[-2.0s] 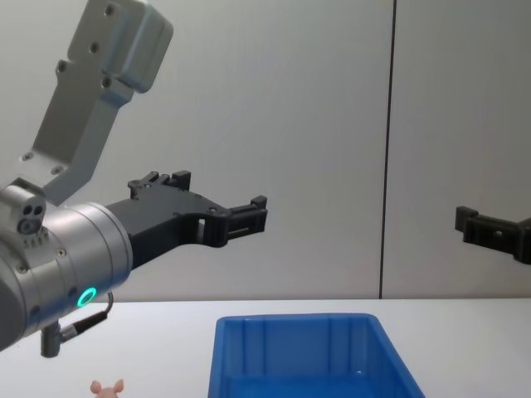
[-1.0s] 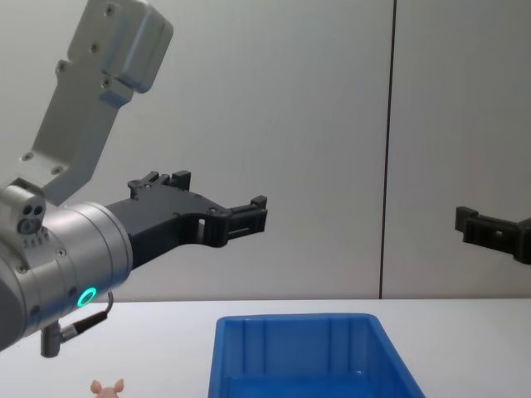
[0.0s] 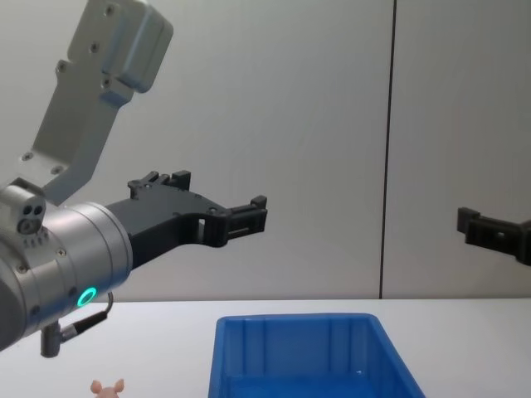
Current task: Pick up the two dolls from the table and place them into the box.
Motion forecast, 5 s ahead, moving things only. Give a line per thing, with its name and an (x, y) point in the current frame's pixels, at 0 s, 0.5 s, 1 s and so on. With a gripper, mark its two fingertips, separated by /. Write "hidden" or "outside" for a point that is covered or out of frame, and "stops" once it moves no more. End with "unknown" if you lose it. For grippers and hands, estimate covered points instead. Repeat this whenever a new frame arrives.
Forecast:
brown toy lion: hidden hidden hidden hidden hidden hidden hidden hidden (512, 298) (451, 270) (389, 242)
right gripper: (462, 221)/(529, 200) (529, 247)/(529, 226) outside outside outside outside outside outside (513, 333)/(518, 324) (442, 300)/(456, 292) (372, 267)/(393, 260)

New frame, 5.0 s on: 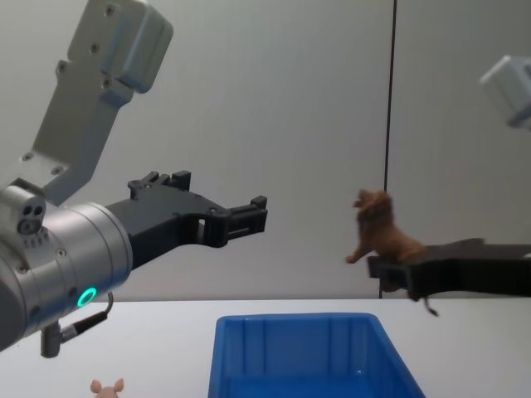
brown toy lion: (389, 242) (326, 330) (300, 385) stops
right gripper: (372, 267)/(393, 260) (308, 291)/(342, 279) (281, 298)/(336, 283) (358, 320)/(406, 304) (435, 343)/(475, 325) (496, 361)/(529, 342) outside outside outside outside outside

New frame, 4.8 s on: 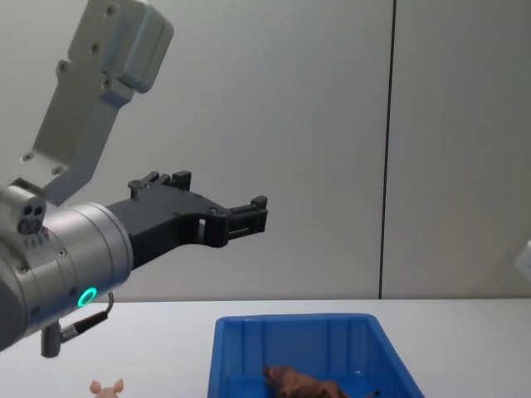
blue toy duck: hidden hidden hidden (458, 287) hidden hidden hidden (317, 394) stops
left gripper: (261, 209)/(183, 182) (261, 209)/(183, 182) (261, 209)/(183, 182) (261, 209)/(183, 182) (261, 209)/(183, 182) (261, 209)/(183, 182) (261, 209)/(183, 182) (261, 209)/(183, 182) (261, 209)/(183, 182) (239, 223)/(161, 197) (185, 259)/(104, 234)
right gripper: outside (483, 396)/(506, 396) (454, 345)/(479, 340) (422, 305)/(449, 297) (374, 324)/(409, 313) (327, 342)/(369, 328) (292, 354)/(341, 339) (340, 335)/(392, 321) (431, 309)/(483, 295) (493, 295)/(529, 281) (513, 289)/(529, 276)

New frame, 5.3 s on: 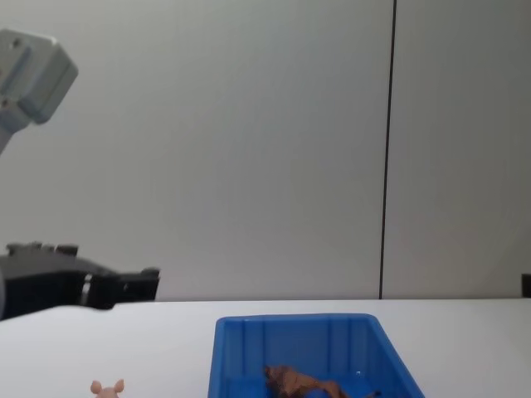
pink toy pig: (107, 393) (107, 393) (107, 393) (107, 393) (107, 393) (106, 389) (103, 380) (100, 370) (126, 331) (172, 271) (218, 211)
left gripper: (153, 281)/(70, 256) (134, 351)/(54, 328) (124, 396)/(60, 386) (129, 396)/(58, 396) (134, 396)/(66, 396) (135, 396)/(74, 396) (129, 396)/(83, 392) (123, 394)/(92, 387) (149, 357)/(125, 349) (196, 295)/(173, 289) (244, 234)/(222, 229)

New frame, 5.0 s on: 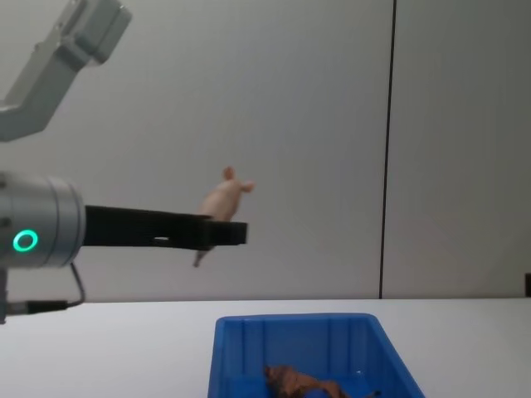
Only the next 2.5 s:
pink toy pig: (218, 211) (273, 239) (306, 256) hidden hidden hidden
left gripper: (244, 234)/(222, 229) (298, 262)/(276, 255) (336, 284)/(307, 273) (347, 297)/(301, 280) (340, 280)/(285, 262) (306, 219)/(254, 210)

